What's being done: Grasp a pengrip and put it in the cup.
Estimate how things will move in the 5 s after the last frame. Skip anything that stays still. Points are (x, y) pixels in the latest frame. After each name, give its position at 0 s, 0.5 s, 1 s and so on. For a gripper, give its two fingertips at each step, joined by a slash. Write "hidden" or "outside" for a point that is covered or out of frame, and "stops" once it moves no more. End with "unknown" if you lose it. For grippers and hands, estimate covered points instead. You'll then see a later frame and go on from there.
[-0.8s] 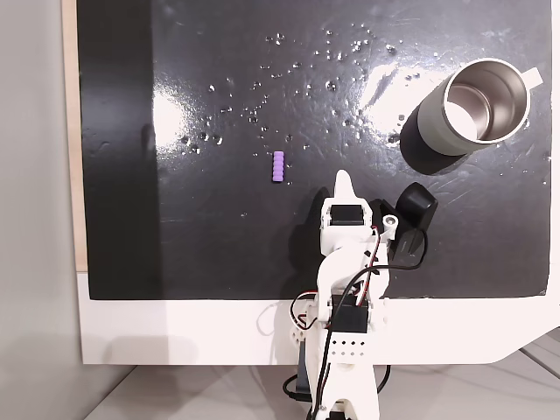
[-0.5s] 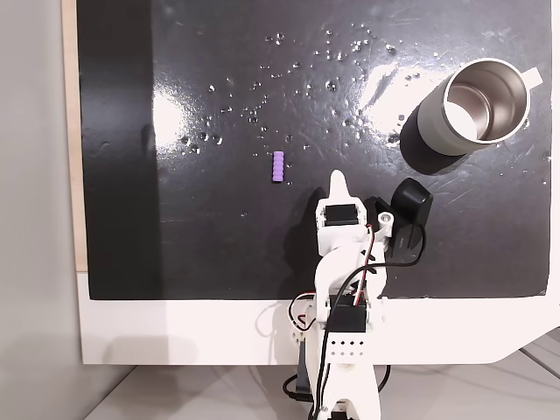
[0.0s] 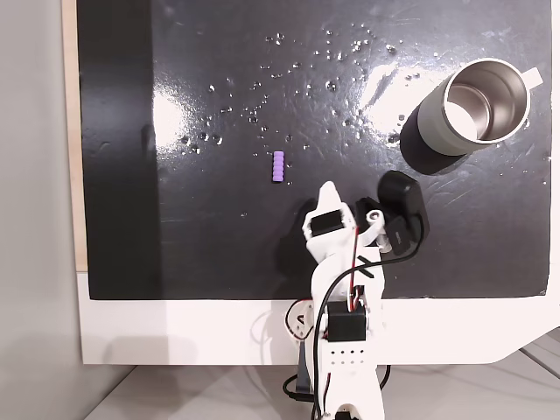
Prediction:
gripper: (333, 192)/(333, 192) (308, 216)/(308, 216) (294, 207)/(282, 202) (282, 196)/(260, 187) (291, 168)/(270, 159) (293, 153)/(271, 148) (292, 164)/(272, 160) (290, 169)/(289, 169) (294, 147)/(294, 147) (338, 174)/(337, 174) (429, 131)/(428, 130)

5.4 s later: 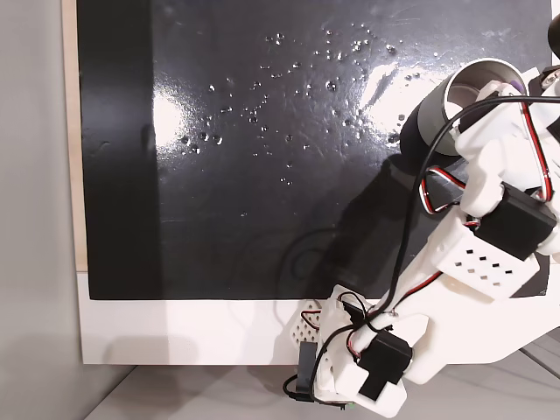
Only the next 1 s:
purple pengrip: (514, 93) hidden (451, 108)
gripper: (509, 94)/(508, 94) (525, 92)/(525, 91) (532, 86)/(503, 53)

